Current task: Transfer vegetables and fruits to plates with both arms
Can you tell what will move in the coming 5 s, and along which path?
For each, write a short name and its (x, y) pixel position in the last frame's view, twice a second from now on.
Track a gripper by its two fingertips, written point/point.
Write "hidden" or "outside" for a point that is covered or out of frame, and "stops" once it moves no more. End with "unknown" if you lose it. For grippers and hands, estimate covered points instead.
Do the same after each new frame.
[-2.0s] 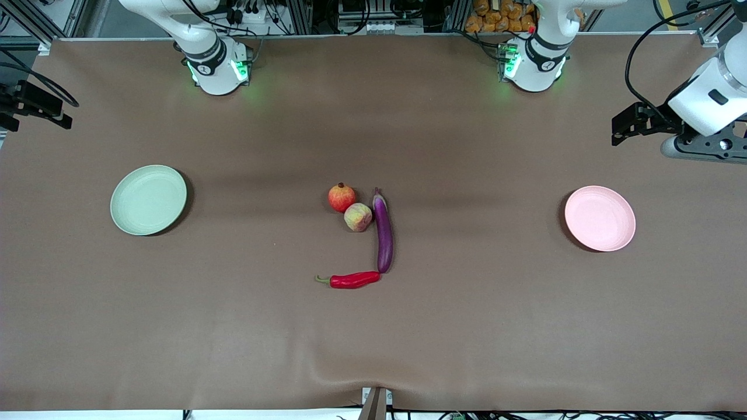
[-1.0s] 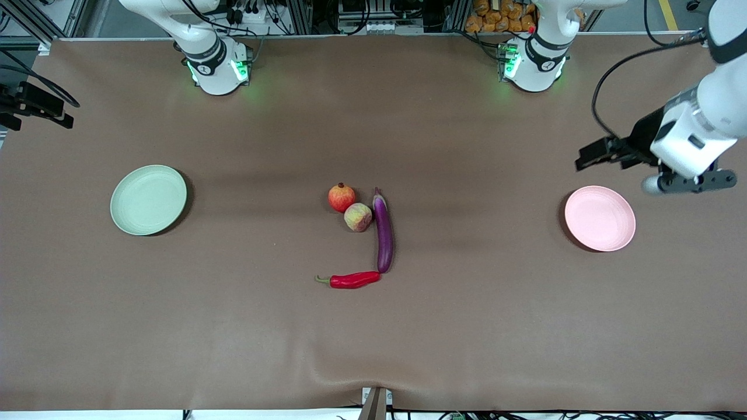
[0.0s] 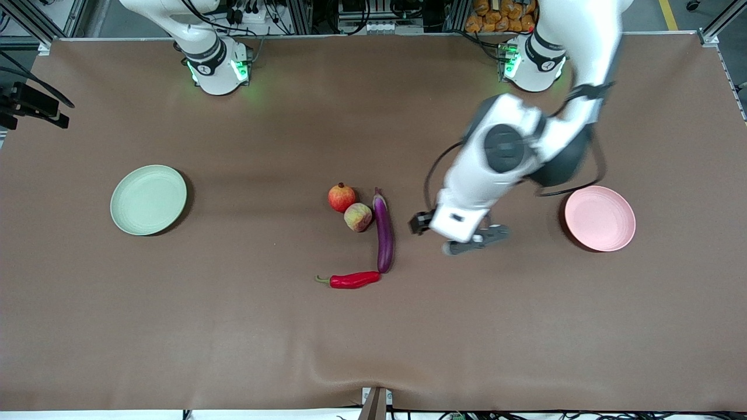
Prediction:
purple eggplant: (383, 231) (383, 231) (383, 231) (386, 231) (411, 228) (478, 216) (551, 207) (590, 212) (601, 214) (612, 216) (611, 217)
robot's left gripper: (419, 232)/(454, 221) (377, 237)/(407, 227) (368, 241)/(397, 234) (372, 245)/(391, 240) (401, 240)/(414, 237) (475, 228)/(490, 225) (547, 230)/(563, 228) (596, 223)/(611, 222) (616, 229)/(630, 226) (609, 228)/(622, 225) (605, 230)/(619, 227)
robot's right gripper: (18, 125)/(66, 124) (19, 124)/(67, 123) (19, 124)/(67, 122) (18, 123)/(66, 122) (32, 139)/(77, 138) (76, 171)/(115, 172) (188, 190)/(223, 195) (269, 201)/(303, 207) (302, 203)/(331, 211) (322, 192)/(351, 200) (330, 191)/(353, 198)

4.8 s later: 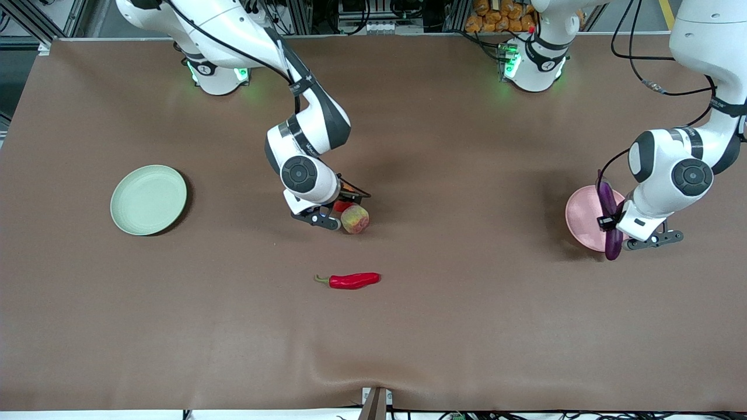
red pomegranate: (343, 199) (328, 193) (284, 187) (187, 182) (141, 181) (141, 190) (134, 198) (131, 201) (133, 196) hidden hidden
robot's left gripper: (605, 229)/(617, 227) (602, 230)/(628, 225) (601, 237)/(636, 233) (559, 245)/(595, 241) (476, 252)/(508, 239) (399, 266)/(425, 246) (351, 275)/(366, 253) (359, 286)/(361, 260) (368, 290)/(362, 265) (368, 289)/(363, 269) (365, 284)/(363, 277)
robot's right gripper: (324, 191)/(353, 199) (328, 190)/(351, 196) (275, 180)/(301, 184) (170, 182)/(196, 181) (121, 179)/(143, 176) (120, 181)/(148, 177) (120, 178)/(147, 174) (137, 173)/(166, 174) (160, 171)/(190, 177) (168, 169)/(198, 178) (184, 167)/(213, 178)

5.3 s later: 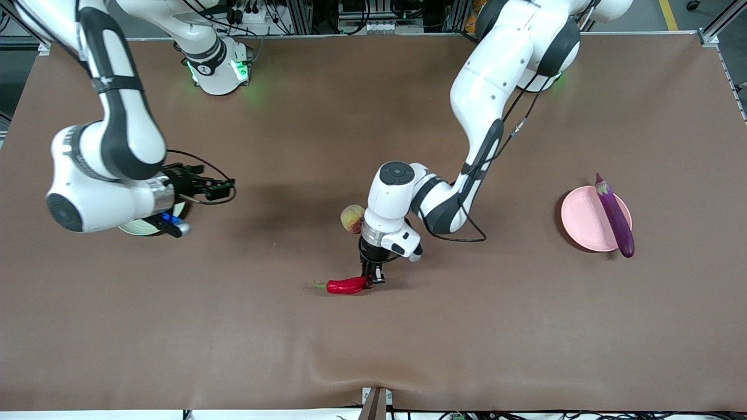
yellow-pink peach: (355, 218) (355, 218) (355, 218) (355, 218) (317, 212) (245, 202) (199, 192) (170, 184) (164, 185) stops
red chili pepper: (347, 285) (390, 286) (449, 257) (513, 221) (554, 205) (576, 203) (584, 206) (582, 212) stops
robot's left gripper: (366, 287)/(364, 280) (412, 288)/(409, 279) (466, 274)/(467, 264) (527, 232)/(534, 225) (555, 219)/(565, 216) (572, 214)/(583, 212) (582, 222)/(592, 220) (582, 225)/(598, 222) (577, 239)/(614, 232) (589, 235)/(631, 224) (592, 217)/(636, 206)
robot's right gripper: (205, 168)/(233, 181) (277, 179)/(301, 200) (328, 204)/(342, 230) (349, 204)/(361, 230) (340, 202)/(351, 220) (252, 188)/(271, 201) (159, 176)/(182, 181) (132, 177)/(162, 181) (116, 191)/(150, 194) (78, 188)/(123, 187) (14, 132)/(66, 129)

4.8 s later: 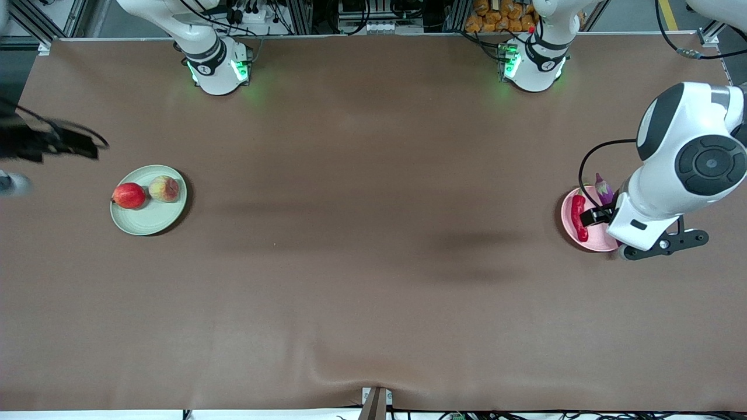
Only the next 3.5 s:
robot's left gripper: (593, 222)/(636, 210) (602, 201)/(648, 192) (628, 166)/(676, 161) (638, 134)/(691, 134) (626, 122)/(680, 124) stops
robot's right gripper: (45, 159)/(96, 156) (11, 129)/(62, 121) (24, 129)/(73, 119) (30, 121)/(78, 112) (27, 120)/(75, 112) (29, 121)/(77, 112) (11, 118)/(63, 110) (13, 116)/(64, 109)

